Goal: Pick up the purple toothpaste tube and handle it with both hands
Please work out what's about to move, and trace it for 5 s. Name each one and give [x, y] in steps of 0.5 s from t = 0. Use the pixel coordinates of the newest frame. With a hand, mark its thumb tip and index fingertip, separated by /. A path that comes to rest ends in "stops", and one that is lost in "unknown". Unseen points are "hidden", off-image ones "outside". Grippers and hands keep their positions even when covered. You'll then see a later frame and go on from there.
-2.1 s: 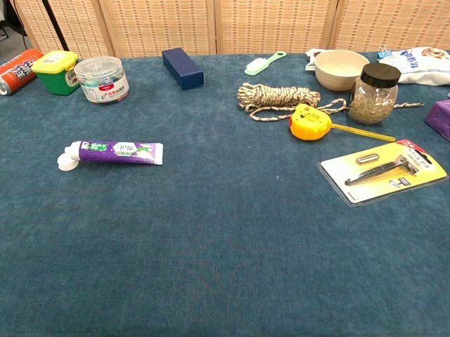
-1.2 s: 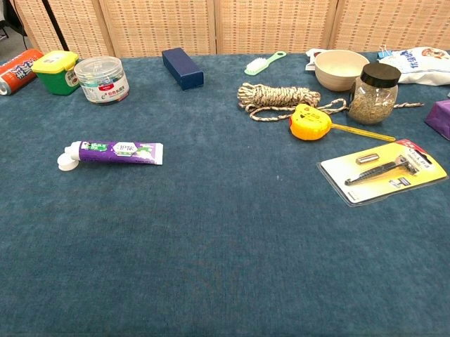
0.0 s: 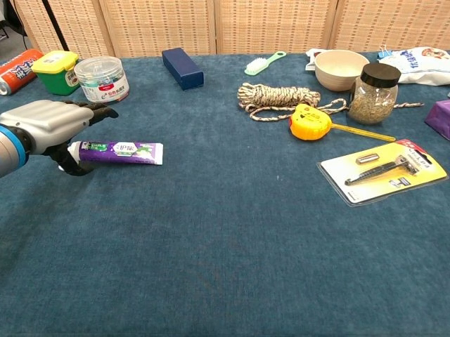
purple toothpaste tube: [114, 153] [116, 150] [119, 141] [122, 130] [122, 128] [122, 128] [121, 130] [117, 139] [132, 148] [141, 150] [141, 149]
left robot hand: [89, 171]/[117, 116] [111, 165]/[131, 112] [114, 143]/[131, 93] [109, 113]/[124, 70] [114, 120]/[127, 97] [111, 131]/[125, 109] [95, 143]/[111, 120] [76, 163]/[96, 138] [94, 168]/[117, 143] [118, 149]/[149, 112] [123, 158]/[163, 111]

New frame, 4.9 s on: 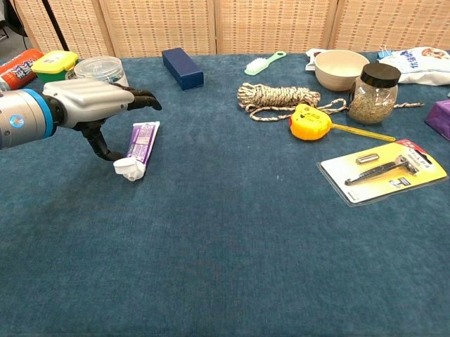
purple toothpaste tube: [141, 150] [143, 147] [160, 143] [162, 142] [162, 142] [162, 142] [158, 144] [152, 146] [136, 122] [104, 90] [107, 69]
left robot hand: [122, 156]/[160, 109] [127, 166]/[172, 119] [175, 164]/[205, 131] [175, 162]/[193, 138] [175, 163]/[191, 139] [176, 161]/[190, 138] [175, 160]/[187, 139] [176, 156]/[182, 139] [160, 136]/[167, 117] [131, 105]/[139, 81] [136, 81]/[144, 56]

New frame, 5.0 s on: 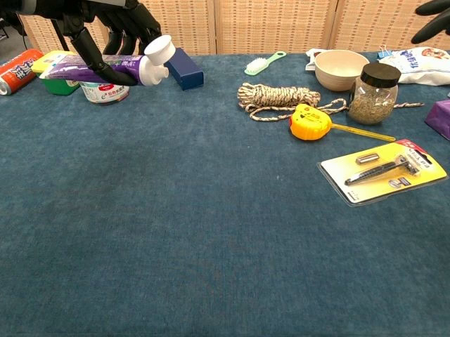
purple toothpaste tube: [107, 69] [136, 80] [162, 79] [171, 66] [175, 63] [184, 67] [192, 67] [191, 68] [199, 69] [198, 65] [201, 62]
left robot hand: [136, 81]/[144, 56] [164, 93]/[173, 68] [189, 94]/[199, 69] [198, 82]/[209, 59] [204, 80]/[215, 57] [214, 84]/[225, 62] [221, 84]/[233, 62] [221, 85]/[233, 62] [229, 86]/[241, 65] [227, 81]/[240, 60] [229, 77]/[241, 56]
right robot hand: [449, 98]/[413, 41] [406, 101]/[361, 39] [375, 107]/[330, 45] [352, 104]/[307, 45] [340, 106]/[294, 46] [327, 107]/[281, 47] [319, 110]/[274, 51] [319, 107]/[276, 49] [311, 110]/[266, 50] [310, 118]/[266, 58] [307, 121]/[264, 66]

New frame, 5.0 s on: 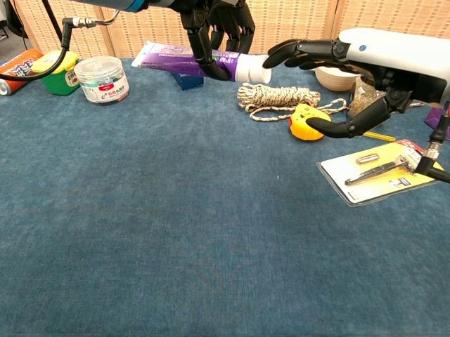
purple toothpaste tube: [201, 62] [200, 61] [174, 54] [166, 51] [175, 48] [193, 52] [213, 53] [236, 52] [260, 58] [277, 63] [287, 68]
left robot hand: [229, 77]/[241, 56] [229, 75]/[241, 54] [200, 69]/[213, 48] [193, 66]/[205, 44] [202, 63]/[215, 41] [221, 68]/[233, 45] [243, 70]/[254, 46] [267, 68]/[276, 43] [291, 72]/[298, 47] [307, 77]/[313, 51] [315, 81]/[320, 55]
right robot hand: [307, 121]/[264, 66] [305, 124]/[263, 79] [342, 107]/[304, 39] [359, 95]/[337, 21] [422, 0]/[368, 8] [429, 0]/[372, 2] [423, 0]/[375, 0] [422, 0]/[376, 0] [420, 0]/[374, 0] [415, 0]/[369, 0] [409, 0]/[363, 0]

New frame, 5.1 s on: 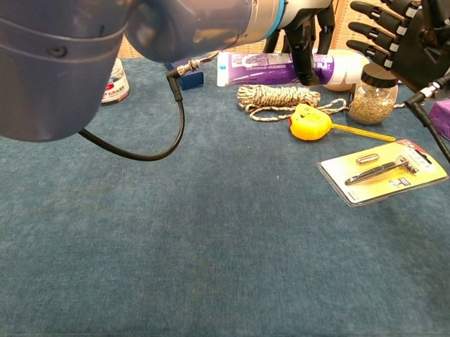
purple toothpaste tube: [289, 69] [297, 69] [304, 70] [309, 70] [312, 68] [313, 67] [314, 66] [312, 68] [315, 77] [324, 89] [316, 90]
left robot hand: [317, 82]/[322, 55] [326, 82]/[329, 55] [331, 83]/[335, 56] [336, 83]/[340, 55] [339, 81]/[343, 53] [340, 80]/[345, 52] [342, 79]/[346, 52] [340, 79]/[345, 52] [340, 77]/[346, 55] [344, 74]/[349, 59] [334, 72]/[339, 64]
right robot hand: [408, 0]/[362, 0] [397, 0]/[354, 0] [387, 0]/[345, 0] [384, 0]/[342, 0] [386, 0]/[344, 0] [391, 0]/[348, 0] [396, 0]/[353, 0] [393, 0]/[351, 0] [387, 0]/[343, 0] [383, 0]/[336, 0] [390, 0]/[344, 0]

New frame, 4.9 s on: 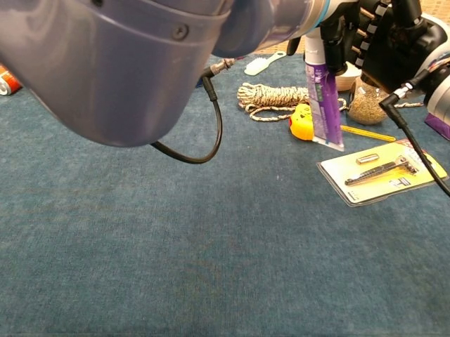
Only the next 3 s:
purple toothpaste tube: [321, 90] [279, 92] [196, 171] [185, 182] stops
left robot hand: [340, 72]/[345, 63] [292, 74]/[297, 66] [226, 77]/[230, 70] [173, 54]/[176, 46] [80, 53]/[82, 46] [29, 58]/[31, 51] outside
right robot hand: [387, 0]/[340, 0] [413, 0]/[365, 0] [439, 0]/[387, 0] [449, 0]/[415, 0] [449, 0]/[430, 0] outside outside

